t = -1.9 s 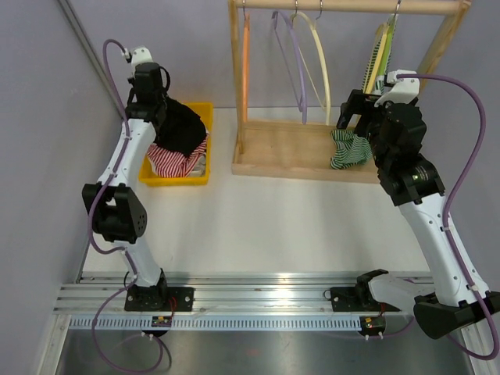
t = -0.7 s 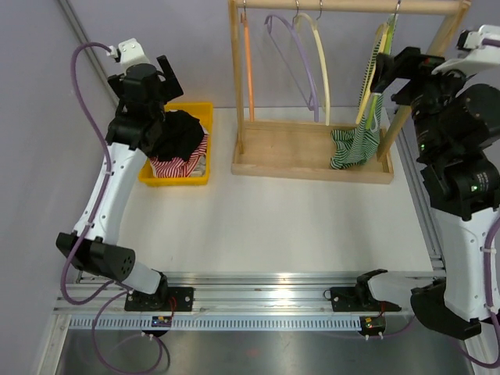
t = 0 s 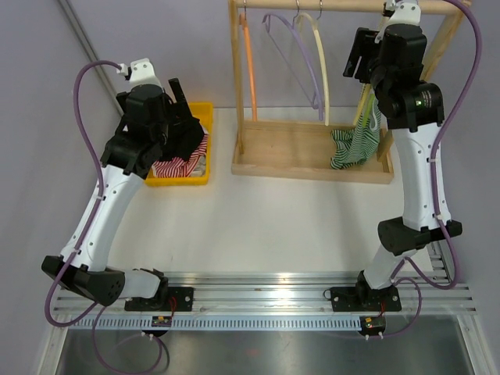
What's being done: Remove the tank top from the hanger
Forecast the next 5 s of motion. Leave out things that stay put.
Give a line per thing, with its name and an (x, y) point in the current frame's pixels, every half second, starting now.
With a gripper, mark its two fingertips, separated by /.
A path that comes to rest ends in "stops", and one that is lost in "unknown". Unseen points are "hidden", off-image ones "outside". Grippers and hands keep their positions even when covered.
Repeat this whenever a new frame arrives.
green striped tank top: (365, 113) (366, 113) (366, 113) (368, 111) (369, 109) (370, 106) (373, 104) (378, 110) (381, 108) (371, 107) (350, 103)
lime green hanger: (380, 64) (382, 64) (388, 64) (391, 63) (394, 57) (396, 50) (400, 45) (420, 56) (425, 58) (398, 57) (358, 60)
yellow hanger: (373, 66) (376, 65) (377, 64) (380, 63) (381, 56) (383, 50) (379, 46) (382, 48) (383, 50) (362, 53) (327, 54)
cream hanger: (315, 63) (313, 63) (314, 63) (316, 63) (315, 63) (315, 63) (315, 63) (316, 63) (315, 64) (312, 65) (300, 62)
purple hanger: (296, 61) (295, 61) (295, 61) (297, 61) (296, 61) (295, 61) (296, 61) (296, 61) (295, 62) (295, 63) (285, 61)
robot's right gripper: (352, 59)/(379, 62) (358, 60)/(386, 64) (361, 58)/(389, 62) (366, 63)/(394, 67) (371, 71)/(395, 74) (377, 72)/(406, 76) (388, 69)/(416, 71) (405, 75)/(405, 75) (406, 75)/(406, 75) (401, 69)/(401, 69) (359, 63)/(359, 63)

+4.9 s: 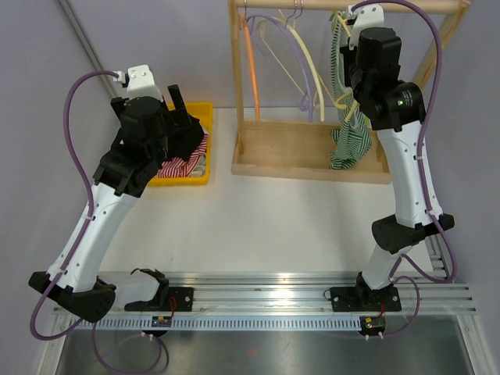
green striped tank top: (349, 103) (359, 106) (366, 109) (371, 109) (372, 108) (373, 108) (376, 107) (379, 106) (389, 100) (394, 96) (395, 95)
lime green hanger: (355, 60) (375, 62) (387, 61) (398, 60) (401, 58) (401, 57) (407, 57) (411, 57) (423, 55) (427, 53) (429, 53)
yellow hanger: (325, 54) (343, 53) (359, 52) (368, 51) (372, 49) (373, 48) (385, 48) (398, 49) (394, 50) (390, 49) (390, 49)
robot's left gripper: (142, 112)/(178, 104) (143, 113)/(178, 105) (149, 114)/(184, 107) (143, 116)/(178, 108) (146, 117)/(181, 110) (147, 120)/(182, 113) (140, 122)/(175, 114) (134, 123)/(170, 115) stops
robot's right gripper: (359, 63)/(359, 63) (382, 61)/(382, 61) (385, 64)/(385, 64) (390, 61)/(390, 61) (396, 52)/(396, 52) (395, 56)/(395, 56) (407, 57)/(407, 57) (418, 59)/(418, 59) (421, 61)/(421, 61) (408, 58)/(408, 58) (412, 50)/(412, 50)

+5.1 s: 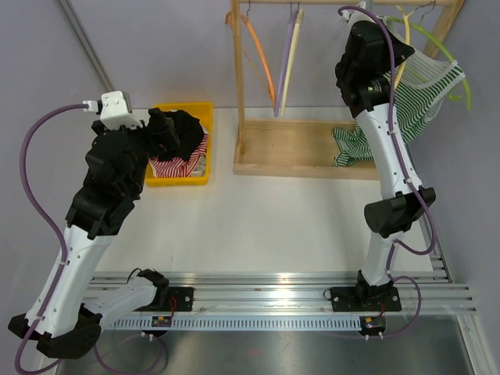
green striped tank top: (395, 95) (396, 94) (392, 94) (385, 94) (383, 93) (385, 93) (385, 93) stops
lime green hanger: (430, 53) (431, 50) (419, 50) (414, 55) (411, 56) (413, 56) (414, 56) (415, 55) (420, 47) (422, 37) (421, 39)
yellow hanger: (391, 48) (389, 47) (384, 48) (363, 51) (338, 53) (336, 54) (330, 52) (333, 55) stops
robot's left gripper: (136, 126)/(171, 119) (136, 126)/(172, 119) (138, 127)/(173, 120) (139, 127)/(174, 120) (140, 127)/(175, 120) (140, 127)/(175, 120) (142, 126)/(177, 120) (153, 124)/(187, 121) (161, 124)/(195, 123) (167, 124)/(200, 124) (165, 125)/(199, 124)
robot's right gripper: (412, 49)/(412, 49) (409, 46)/(409, 46) (405, 53)/(405, 53) (383, 53)/(383, 53) (342, 53)/(342, 53) (323, 60)/(336, 53) (340, 43)/(383, 40) (396, 31)/(446, 32) (394, 64)/(431, 66) (398, 46)/(435, 46) (411, 34)/(445, 33)

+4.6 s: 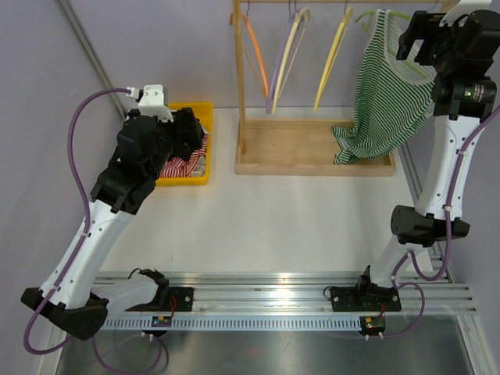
green striped tank top: (389, 92) (389, 92) (389, 92) (388, 92) (390, 88) (379, 118) (368, 151) (330, 193) (322, 205) (323, 208) (323, 209)
lime green hanger: (422, 34) (421, 41) (419, 47) (418, 54) (426, 46) (408, 83) (389, 121) (361, 156) (355, 165) (354, 168) (353, 169)
robot's left gripper: (166, 125)/(199, 124) (165, 125)/(198, 124) (166, 125)/(200, 124) (167, 125)/(200, 124) (167, 125)/(200, 125) (171, 133)/(203, 133) (180, 146)/(212, 149) (185, 151)/(216, 157) (257, 146)/(288, 163) (291, 129)/(324, 147) (297, 130)/(316, 138)
robot's right gripper: (402, 38)/(439, 38) (415, 37)/(448, 37) (425, 38)/(432, 38) (424, 38)/(427, 38) (431, 27)/(434, 27) (420, 62)/(424, 62) (412, 111)/(416, 110) (374, 147)/(377, 146) (366, 154)/(368, 152) stops

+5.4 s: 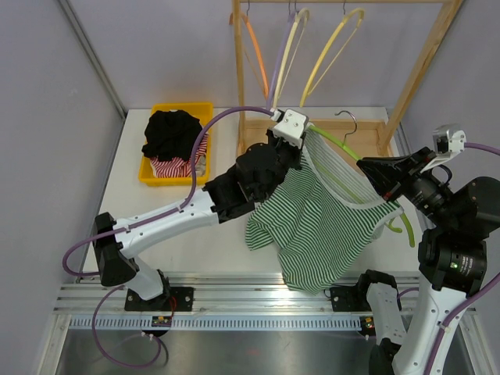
green striped tank top: (323, 210) (317, 202) (315, 201) (317, 212) (317, 216) (317, 219) (292, 227) (281, 228) (278, 229) stops
lime green hanger: (353, 170) (349, 173) (347, 176) (345, 182) (344, 185) (343, 187) (313, 210) (293, 228) (287, 233) stops
robot's left gripper: (303, 132)/(304, 132) (283, 127)/(283, 127) (274, 128)/(274, 128) (270, 143)/(270, 143) (267, 151)/(267, 151) (264, 157)/(264, 157) (233, 176)/(233, 176) (233, 170)/(233, 170) (232, 175)/(232, 175) (233, 177)/(233, 177) (233, 179)/(233, 179)
robot's right gripper: (362, 159)/(364, 157) (361, 160)/(363, 159) (359, 162)/(361, 161) (356, 166)/(358, 166) (354, 169)/(356, 168) (353, 171)/(354, 170) (361, 159)/(361, 159) (361, 148)/(361, 148) (345, 79)/(349, 78) (282, 112)/(291, 107) (282, 148)/(291, 142)

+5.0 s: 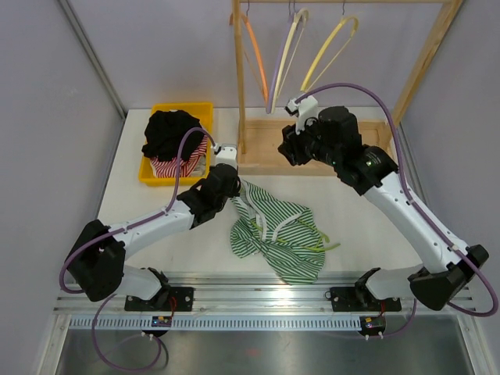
lime green hanger: (287, 233) (287, 233) (287, 233) (287, 233) (287, 233) (290, 229) (289, 225) (288, 228) (286, 224) (279, 214) (252, 180)
robot's left gripper: (233, 179)/(233, 179) (233, 177)/(233, 177) (233, 179)/(233, 179) (233, 179)/(233, 179) (231, 183)/(231, 183) (226, 179)/(226, 179) (226, 176)/(226, 176) (229, 158)/(229, 158) (229, 182)/(229, 182) (236, 186)/(236, 186) (244, 225)/(244, 225)
robot's right gripper: (280, 149)/(288, 143) (268, 197)/(274, 191) (259, 216)/(264, 211) (254, 227)/(259, 222) (257, 228)/(259, 227) (263, 223)/(263, 223) (267, 223)/(267, 223) (269, 232)/(269, 232) (276, 226)/(276, 226) (267, 219)/(267, 219) (239, 186)/(239, 186)

